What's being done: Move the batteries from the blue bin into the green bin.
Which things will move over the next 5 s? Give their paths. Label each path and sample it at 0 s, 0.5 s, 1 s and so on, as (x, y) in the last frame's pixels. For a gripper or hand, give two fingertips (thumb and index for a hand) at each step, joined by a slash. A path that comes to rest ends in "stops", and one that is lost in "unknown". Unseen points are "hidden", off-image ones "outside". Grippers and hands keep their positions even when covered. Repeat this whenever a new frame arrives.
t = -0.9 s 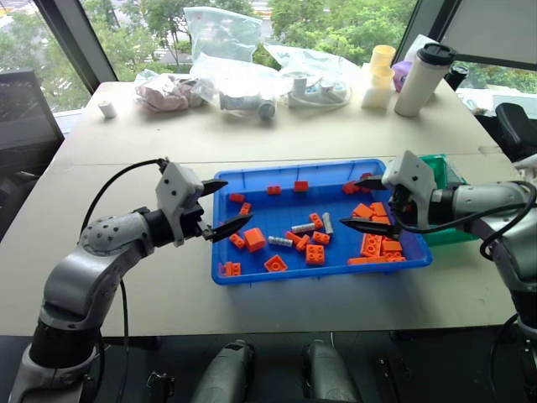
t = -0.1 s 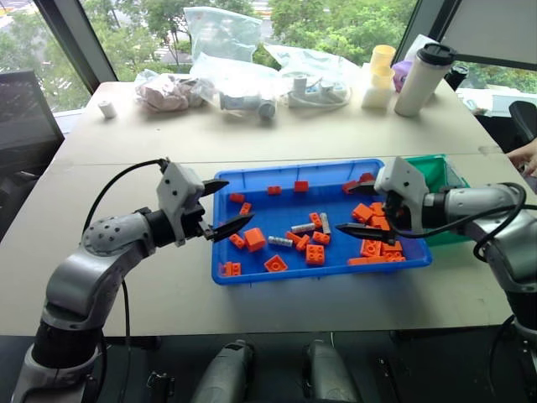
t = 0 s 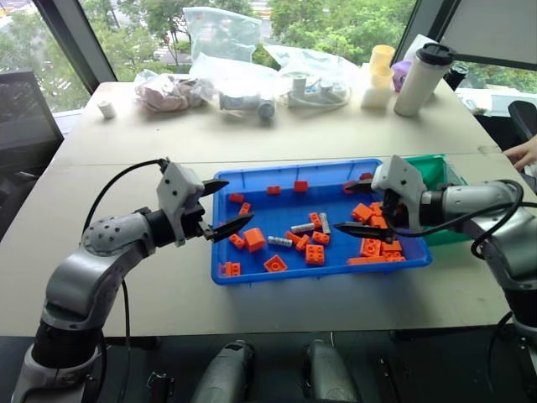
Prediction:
silver battery: (280, 241) (279, 239) (277, 237) (303, 204) (383, 169) (416, 198) (441, 218) hidden hidden (443, 217) (441, 216)
silver battery: (303, 228) hidden hidden hidden (310, 211) (306, 211) (310, 208) (323, 189) (337, 170) (417, 157) (425, 193)
small orange brick: (293, 238) (292, 236) (291, 233) (297, 232) (303, 231) (299, 230) stops
right gripper: (345, 188)/(332, 225) (316, 203)/(310, 232) (288, 218)/(287, 238) (302, 195)/(302, 208) (375, 157)/(372, 169) (377, 143)/(362, 169) (354, 148)/(336, 179) (348, 152)/(336, 174) (343, 157)/(337, 168) (412, 154)/(408, 161) (434, 162)/(419, 180)
human hand: (508, 162)/(514, 169) (508, 162)/(515, 170) (508, 162)/(516, 172) (512, 165)/(520, 175) outside outside (515, 168)/(525, 179) (514, 167)/(523, 177) (513, 166)/(521, 175) (511, 162)/(518, 170) (508, 158)/(516, 165)

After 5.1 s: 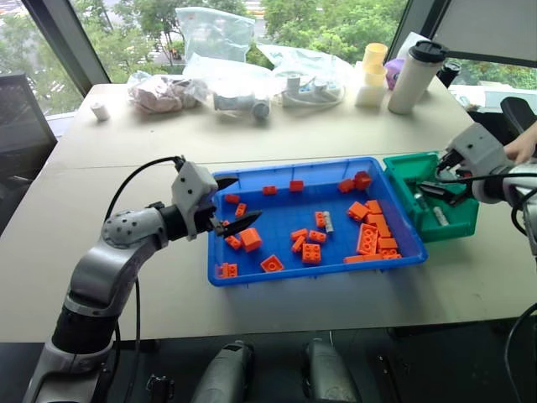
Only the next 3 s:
silver battery: (421, 202) hidden hidden hidden (425, 218) stops
silver battery: (327, 222) (333, 222) (330, 222) (341, 207) (375, 176) (435, 176) (428, 187)
small orange brick: (320, 219) (325, 220) (322, 220) (316, 223) (302, 229) stops
small orange brick: (299, 234) (304, 235) (299, 234) (295, 235) (290, 237) stops
right gripper: (433, 165)/(415, 186) (361, 178)/(342, 207) (338, 214)/(323, 234) (344, 204)/(334, 214) (379, 174)/(373, 181) (442, 170)/(433, 181) (437, 166)/(415, 187)
human hand: (508, 157)/(516, 165) (515, 167)/(525, 178) (510, 164)/(519, 173) (510, 163)/(516, 171) (513, 165)/(521, 173) (511, 159)/(520, 167) (512, 161)/(520, 169)

